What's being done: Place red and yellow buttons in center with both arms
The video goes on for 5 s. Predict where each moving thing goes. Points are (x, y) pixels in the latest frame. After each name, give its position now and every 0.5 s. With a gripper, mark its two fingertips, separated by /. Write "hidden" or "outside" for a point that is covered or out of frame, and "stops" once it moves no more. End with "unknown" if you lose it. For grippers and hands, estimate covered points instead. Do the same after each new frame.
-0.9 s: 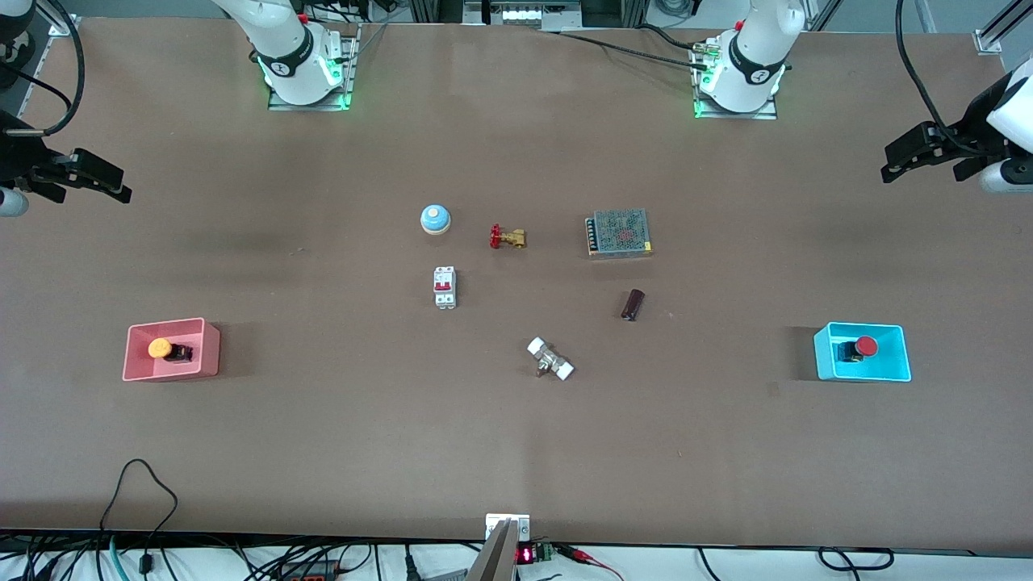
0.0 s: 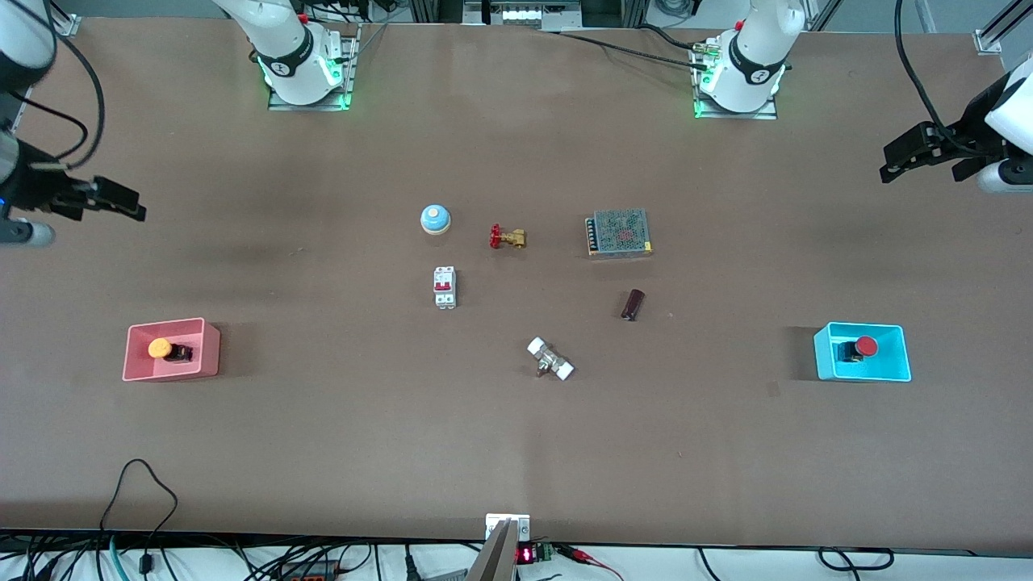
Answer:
red push button: (860, 349) (860, 349) (860, 349) (860, 349) (860, 349) (860, 349) (860, 349) (860, 349) (878, 354) (808, 337) (728, 307)
robot's left gripper: (884, 178)/(950, 177) (849, 215)/(911, 215) (831, 300)/(883, 302) (858, 337)/(905, 340) (841, 351)/(886, 353) (841, 349)/(885, 351) (838, 348)/(876, 350) (847, 353)/(864, 353) (870, 358)/(888, 359) (796, 346)/(814, 345) (718, 308)/(737, 306)
robot's right gripper: (81, 215)/(139, 216) (88, 269)/(143, 273) (99, 324)/(151, 324) (114, 346)/(163, 342) (131, 345)/(178, 342) (136, 344)/(182, 340) (138, 341)/(183, 338) (141, 346)/(185, 343) (143, 349)/(187, 347) (154, 350)/(181, 348) (159, 350)/(178, 349)

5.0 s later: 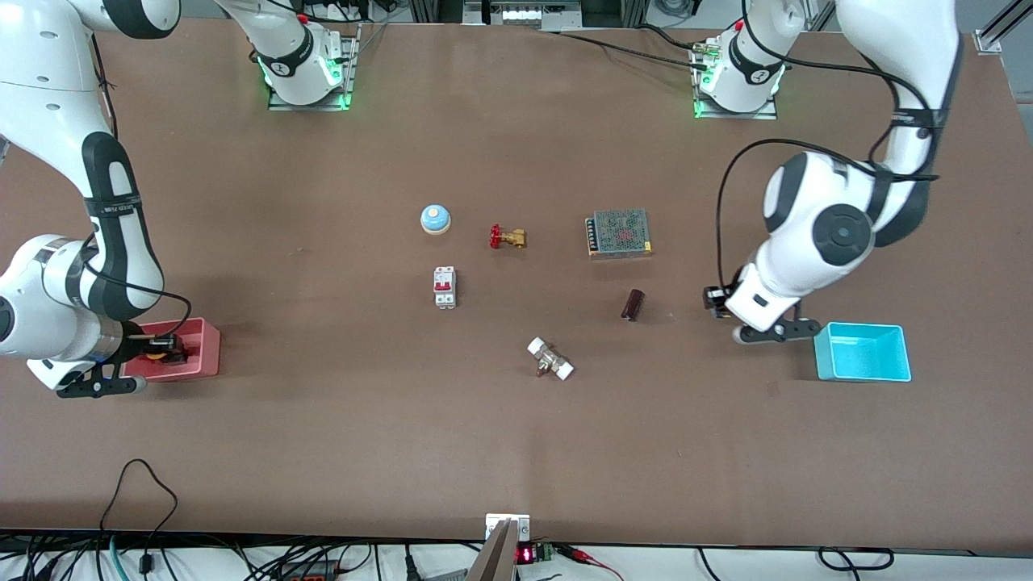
yellow push button: (166, 350) (148, 343) (185, 330) (267, 323) (336, 311) (373, 308) stops
red push button: (723, 305) (698, 302) (678, 307) stops
robot's left gripper: (715, 307)/(733, 305) (690, 306)/(707, 304) (667, 310)/(683, 308) (663, 313)/(686, 311) (659, 319)/(701, 313) (728, 322)/(777, 316) (807, 310)/(860, 309) (820, 296)/(877, 297) (826, 297)/(883, 298) (841, 267)/(901, 269) (864, 207)/(928, 208)
robot's right gripper: (158, 350)/(178, 349) (136, 342)/(157, 341) (177, 325)/(198, 323) (262, 321)/(282, 319) (324, 310)/(344, 310) (357, 308)/(376, 309) (362, 308)/(381, 309) (352, 310)/(383, 312) (296, 310)/(344, 316) (227, 280)/(279, 290) (119, 264)/(172, 277)

